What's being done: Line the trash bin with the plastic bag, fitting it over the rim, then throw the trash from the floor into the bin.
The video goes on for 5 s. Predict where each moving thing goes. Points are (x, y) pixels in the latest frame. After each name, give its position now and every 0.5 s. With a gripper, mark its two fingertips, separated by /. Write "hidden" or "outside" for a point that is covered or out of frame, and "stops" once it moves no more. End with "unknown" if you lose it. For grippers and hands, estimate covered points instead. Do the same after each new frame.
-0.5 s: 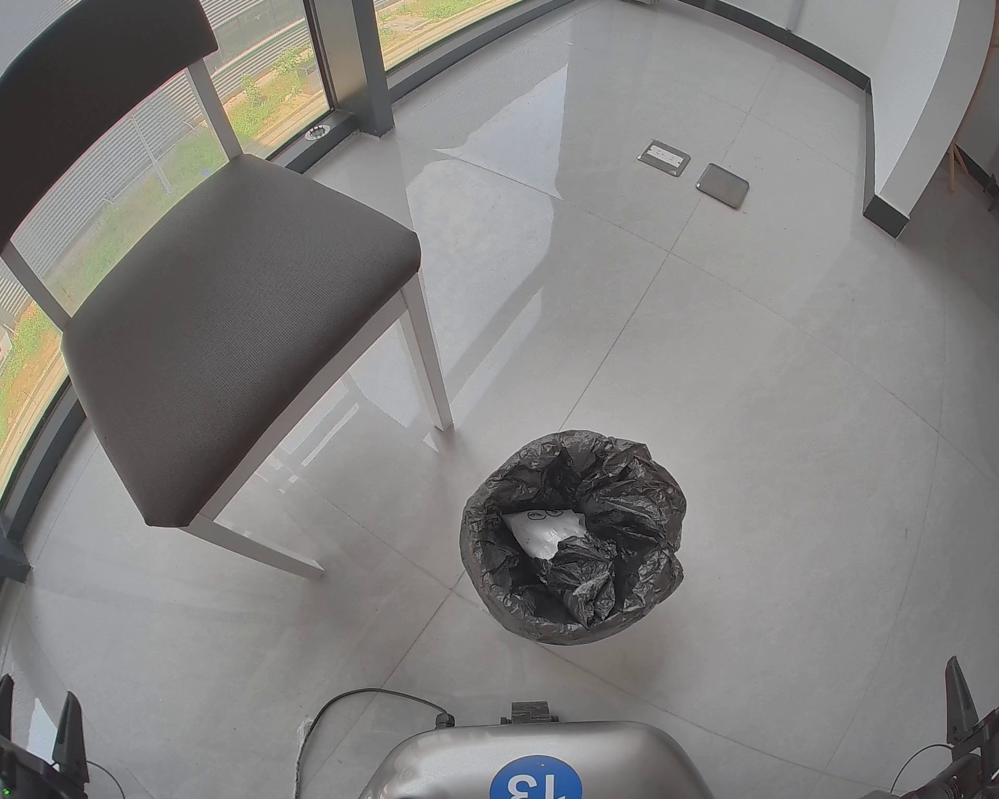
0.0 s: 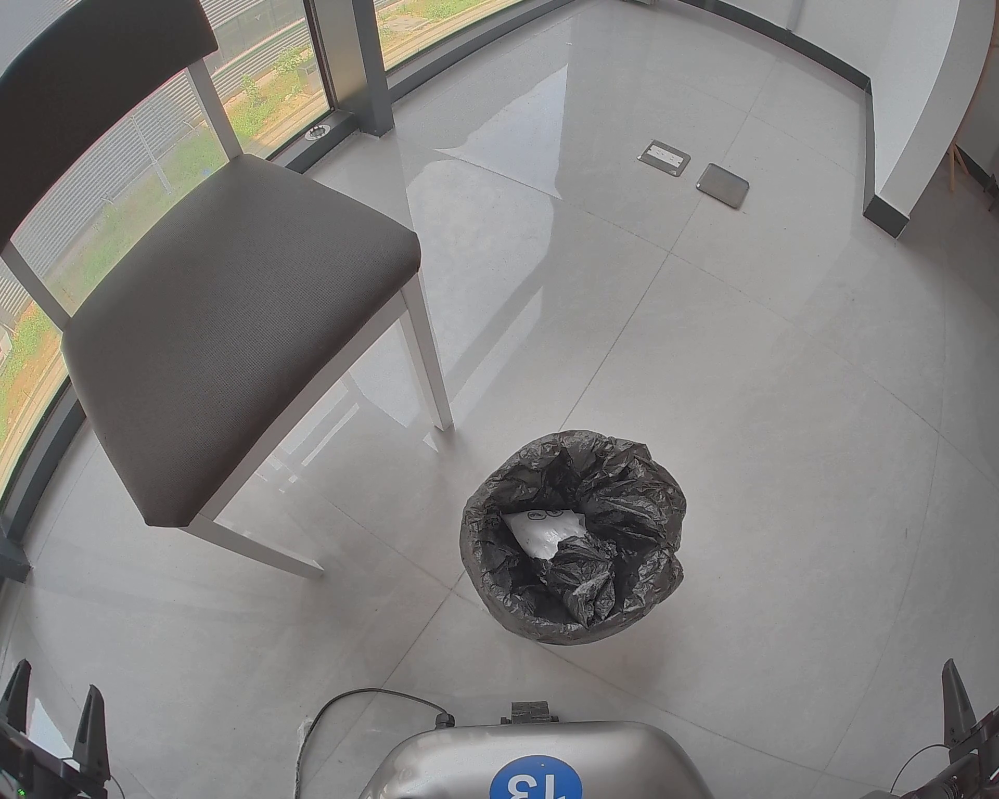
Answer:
robot's left gripper: (29, 665)/(97, 693) (54, 670)/(127, 711) stops
robot's right gripper: (953, 659)/outside (952, 661)/outside (937, 683)/(989, 626) (926, 696)/(984, 630) (944, 667)/(996, 633) stops

